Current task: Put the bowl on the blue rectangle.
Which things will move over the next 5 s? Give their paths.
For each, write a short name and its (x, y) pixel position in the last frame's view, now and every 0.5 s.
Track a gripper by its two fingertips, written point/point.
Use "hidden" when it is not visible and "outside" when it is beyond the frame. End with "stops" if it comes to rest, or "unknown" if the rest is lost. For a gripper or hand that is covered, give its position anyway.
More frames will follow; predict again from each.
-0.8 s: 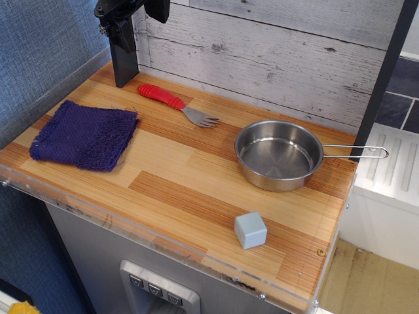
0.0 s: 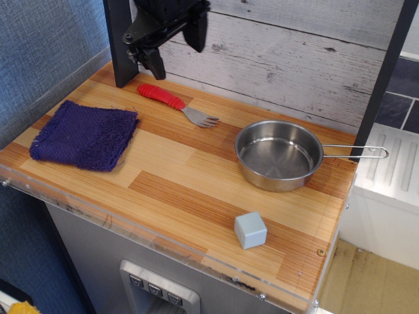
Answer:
silver pan with wire handle: (281, 156) (281, 156) (281, 156) (281, 156) (284, 156) (292, 158) (274, 139) (247, 113) (221, 88) (157, 77) (118, 73)
black robot gripper: (160, 78)/(199, 51) (190, 106)/(234, 83) (216, 140)/(261, 122) (223, 157)/(269, 146) (233, 161)/(258, 156) (244, 164)/(256, 162) (223, 145)/(234, 143) (193, 119)/(204, 117) (164, 94)/(175, 92) (104, 86)/(116, 84) (71, 82)/(83, 80)

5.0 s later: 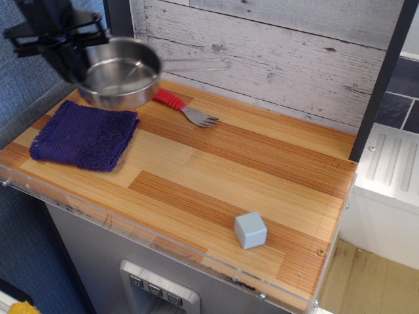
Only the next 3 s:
silver pan with wire handle: (118, 73) (99, 93) (88, 108) (89, 118) (89, 121) stops
black robot gripper: (71, 82)/(83, 80) (52, 100)/(64, 99) (42, 118)/(54, 116) (46, 135)/(59, 133) (36, 140)/(70, 133) (31, 135)/(77, 124) (38, 79)/(85, 68)

